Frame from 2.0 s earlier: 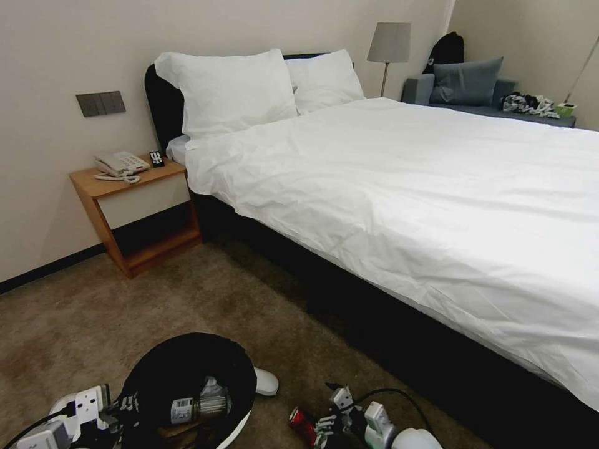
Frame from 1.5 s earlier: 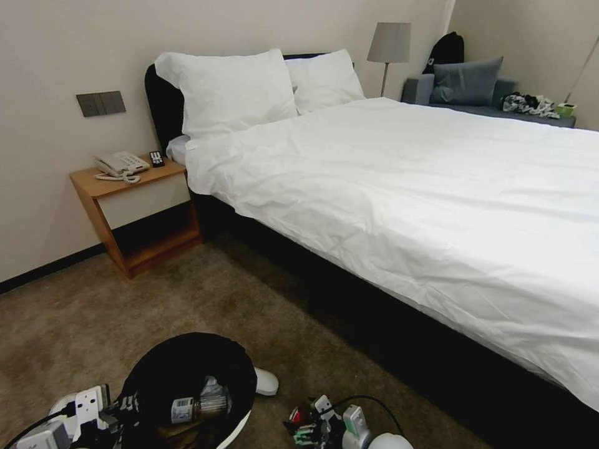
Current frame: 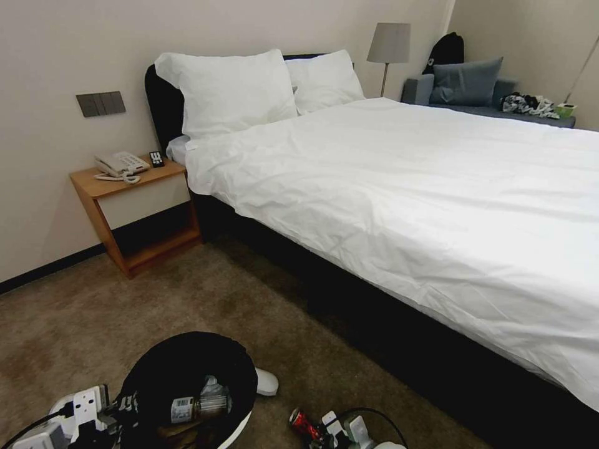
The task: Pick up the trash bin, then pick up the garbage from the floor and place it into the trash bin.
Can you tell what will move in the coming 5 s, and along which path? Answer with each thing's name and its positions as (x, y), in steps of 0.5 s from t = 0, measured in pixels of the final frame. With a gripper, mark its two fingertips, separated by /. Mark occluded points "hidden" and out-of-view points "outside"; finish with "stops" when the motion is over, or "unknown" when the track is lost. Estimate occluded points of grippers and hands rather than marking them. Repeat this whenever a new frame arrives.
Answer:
red soda can: (308, 428) (317, 380) (311, 339) (244, 326) (188, 322) (177, 345) (191, 367) (215, 443) stops
white slipper: (243, 375) (243, 375) (243, 375) (243, 375) (243, 375) hidden hidden hidden hidden (244, 375) (255, 373)
robot's right gripper: (317, 433)/(306, 441) (319, 424)/(307, 432) (325, 326)/(313, 333) (260, 292)/(248, 304) (180, 322)/(168, 341) (184, 345)/(172, 364) (192, 347)/(178, 367) (199, 340)/(172, 383) (231, 281)/(203, 315) (319, 290)/(290, 307) (341, 338)/(309, 355)

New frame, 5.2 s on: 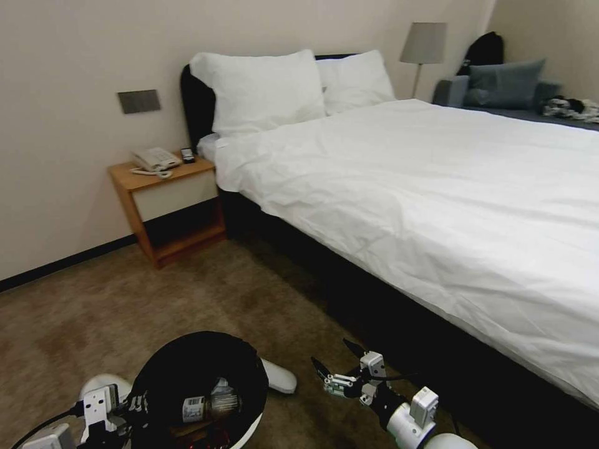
white slipper: (262, 372) (302, 371) (328, 372) (328, 372) (328, 373) (328, 377) (328, 384) stops
robot's right gripper: (345, 344)/(313, 361) (361, 346)/(327, 361) (371, 351)/(336, 365) (401, 379)/(363, 393) (398, 396)/(361, 412) (396, 398)/(360, 415) (395, 397)/(360, 414) (392, 391)/(358, 411) (367, 390)/(339, 416) (364, 392)/(337, 415) (360, 378)/(334, 400)

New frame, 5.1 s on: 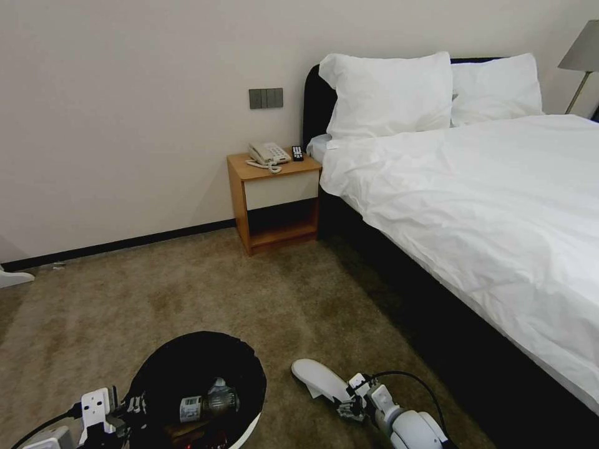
robot's right gripper: (360, 377)/(335, 399) (354, 376)/(329, 398) (346, 376)/(330, 389) (336, 380)/(334, 382) (338, 375)/(322, 389) (345, 381)/(321, 406) (350, 382)/(328, 407) (350, 380)/(327, 405) (345, 381)/(327, 402) (341, 385)/(335, 392) (341, 388)/(341, 388)

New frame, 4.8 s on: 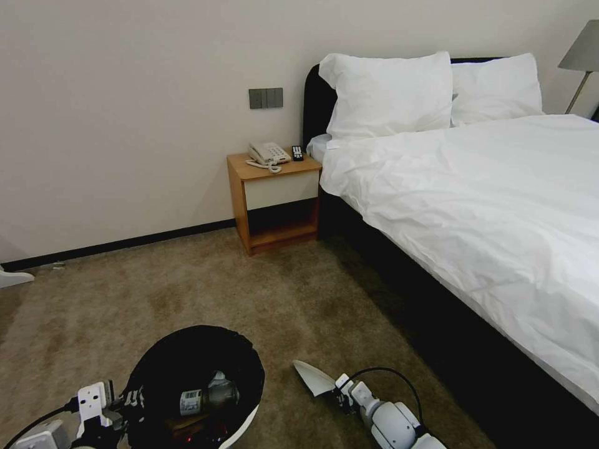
white trash bin with black liner: (195, 393) (193, 389) (194, 379) (191, 374) stops
red soda can: (206, 436) (205, 431) (207, 417) (204, 411) (202, 410) (201, 410) (200, 410) (200, 410) (200, 410) (200, 410) (197, 414)
white slipper: (328, 386) (330, 378) (335, 311) (291, 231) (199, 225) (95, 237) (131, 268) (160, 282) (167, 300) (171, 315) (155, 328)
clear plastic bottle: (209, 398) (208, 393) (210, 379) (207, 373) (207, 372) (207, 372) (207, 371) (207, 371) (208, 371) (208, 371) (200, 371)
robot's left gripper: (141, 383)/(143, 382) (139, 379)/(141, 378) (140, 362)/(143, 362) (139, 354)/(141, 353) stops
robot's right gripper: (340, 389)/(339, 389) (344, 381)/(343, 381) (348, 320)/(347, 320) (310, 249)/(309, 250) (189, 217)/(188, 218) (130, 268)/(129, 269) (157, 288)/(156, 289) (182, 297)/(181, 297) (186, 310)/(186, 311) (190, 308)/(180, 318) (199, 303)/(170, 329)

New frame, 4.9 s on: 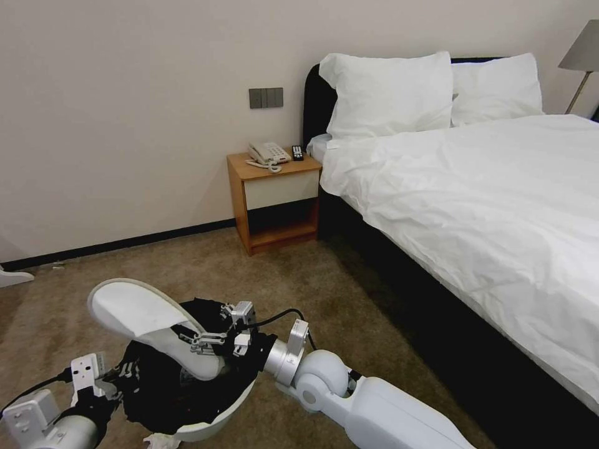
white trash bin with black liner: (190, 371) (190, 374) (191, 374) (192, 374) (191, 378) (190, 382) stops
red soda can: (197, 413) (197, 417) (197, 417) (197, 419) (196, 424) (194, 428) stops
white slipper: (156, 328) (152, 329) (188, 341) (190, 345) (190, 350) (189, 354) stops
clear plastic bottle: (200, 370) (198, 371) (197, 368) (197, 369) (195, 372) (194, 376) stops
robot's left gripper: (138, 355)/(140, 354) (138, 358)/(140, 357) (137, 357)/(140, 356) (139, 356)/(141, 355) (138, 358)/(140, 357) (132, 371)/(134, 370) (131, 375)/(134, 374) (134, 371)/(136, 370) (134, 369)/(137, 368) stops
robot's right gripper: (198, 304)/(172, 328) (204, 296)/(172, 326) (234, 315)/(205, 343) (252, 327)/(225, 356) (263, 313)/(237, 344) (345, 273)/(315, 290) (399, 283)/(365, 292) (395, 294)/(361, 301) (392, 297)/(358, 305) stops

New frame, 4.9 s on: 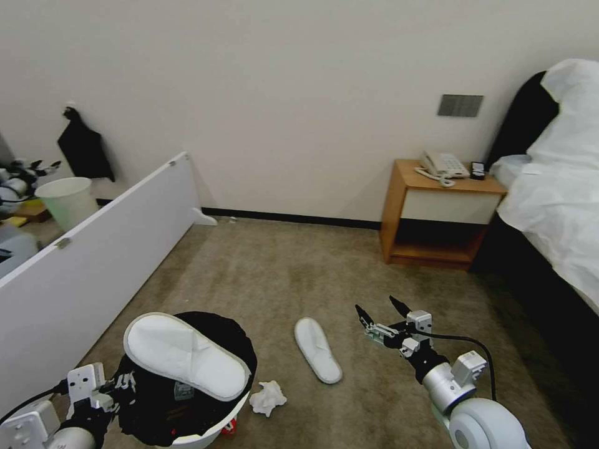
robot's right gripper: (392, 301)/(358, 309) (391, 302)/(357, 310) (391, 304)/(357, 313) (392, 302)/(358, 310) (381, 306)/(344, 316) (344, 336)/(311, 352) (315, 345)/(283, 366) (316, 363)/(285, 379) (321, 372)/(289, 383) (314, 375)/(284, 386) (317, 377)/(287, 387)

